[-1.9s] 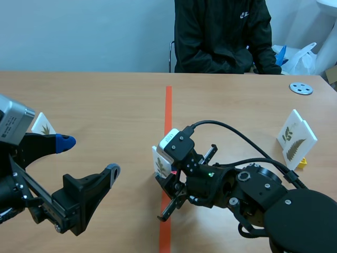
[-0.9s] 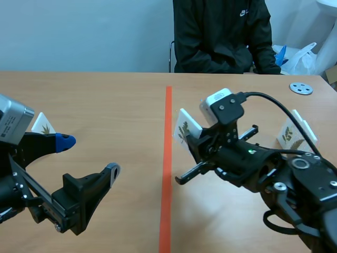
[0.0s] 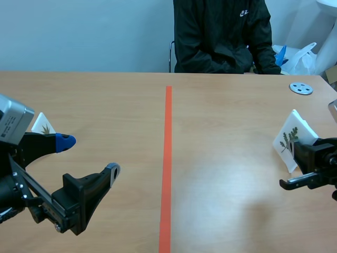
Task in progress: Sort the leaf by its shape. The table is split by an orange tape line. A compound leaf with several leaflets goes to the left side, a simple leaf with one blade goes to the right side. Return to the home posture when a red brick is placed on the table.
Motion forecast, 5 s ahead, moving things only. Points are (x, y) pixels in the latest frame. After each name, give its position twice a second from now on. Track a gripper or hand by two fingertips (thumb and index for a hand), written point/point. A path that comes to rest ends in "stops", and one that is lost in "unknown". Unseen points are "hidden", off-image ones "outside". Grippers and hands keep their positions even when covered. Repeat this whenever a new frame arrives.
white tile with oak-like leaf picture: (295, 142) (297, 154) (299, 167) (300, 170) (300, 170) (300, 170) hidden hidden hidden hidden hidden
white tile with three-lobed leaf picture: hidden hidden hidden hidden hidden hidden hidden (275, 44) (246, 59) (209, 77) (179, 116)
hand on the left: outside outside outside outside outside outside outside (267, 65)/(272, 70) (238, 74)/(240, 81) (200, 84)/(201, 95) (176, 114)/(169, 126)
hand on the right: outside outside (306, 44)/(305, 51) outside outside outside outside (277, 38)/(281, 38) outside outside outside
robot's right gripper: (291, 146)/(294, 145) (293, 167)/(296, 167) (297, 168)/(302, 168) (300, 162)/(322, 163) (312, 117)/outside (295, 128)/outside (283, 132)/(330, 117) (253, 148)/(297, 133) stops

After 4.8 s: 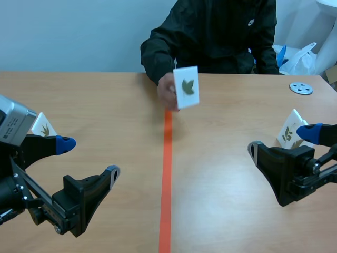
white tile with three-lobed leaf picture: (186, 87) (168, 158) (167, 162) (167, 162) (167, 162) (167, 162) (167, 162) (167, 161) (167, 160) (157, 140) (96, 133)
hand on the left: (178, 91)/(177, 103) (173, 150)/(157, 159) (175, 147)/(154, 154) outside outside outside outside outside outside outside outside
robot's left gripper: (72, 144)/(111, 166) (72, 144)/(111, 166) (69, 144)/(109, 167) (80, 136)/(117, 167) (103, 142)/(133, 168) (132, 141)/(156, 168) (153, 149)/(176, 177) (163, 151)/(179, 168) (164, 156)/(165, 157) (157, 141)/(158, 142) (93, 126)/(94, 127)
robot's right gripper: (253, 149)/(297, 134) (253, 149)/(297, 134) (253, 150)/(297, 134) (253, 151)/(297, 135) (255, 152)/(300, 136) (258, 153)/(304, 136) (271, 148)/(319, 131) (271, 148)/(319, 131) (271, 148)/(319, 131) (271, 147)/(319, 131) (271, 145)/(319, 129)

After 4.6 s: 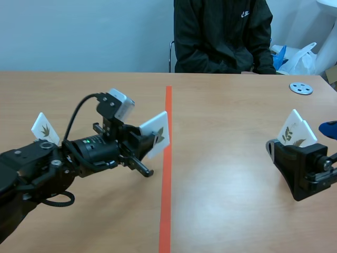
white tile with three-lobed leaf picture: (155, 135) (81, 132) (36, 135) (35, 148) (35, 157) (35, 161) stops
hand on the right: outside outside outside outside outside outside outside outside (276, 63)/(279, 67) (259, 60)/(261, 63) outside
robot's left gripper: (150, 131)/(151, 131) (77, 131)/(78, 131) (34, 133)/(35, 133) (29, 151)/(30, 150) (30, 157)/(31, 156) (22, 158)/(41, 153) outside/(28, 105) (31, 103)/(81, 117) (48, 117)/(97, 138) (63, 132)/(110, 151) (64, 128)/(111, 146)
robot's right gripper: (271, 147)/(319, 130) (271, 145)/(319, 128) (275, 139)/(324, 123) stops

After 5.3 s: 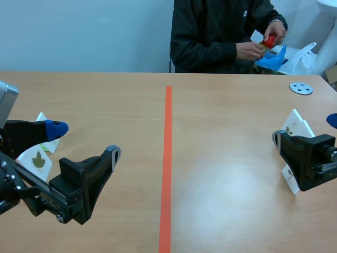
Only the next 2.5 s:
red and green toy brick stack: (266, 44) (233, 50) (220, 66) (204, 88) (175, 137) (167, 158)
hand on the left: (263, 46)/(264, 53) (224, 54)/(226, 62) (214, 57)/(207, 64) (200, 70)/(187, 78) (170, 121)/(157, 133) (163, 140)/(144, 156)
hand on the right: (265, 40)/(273, 45) (251, 53)/(243, 70) (233, 59)/(228, 71) (217, 63)/(221, 76) (224, 49)/(225, 63) (232, 46)/(222, 54)

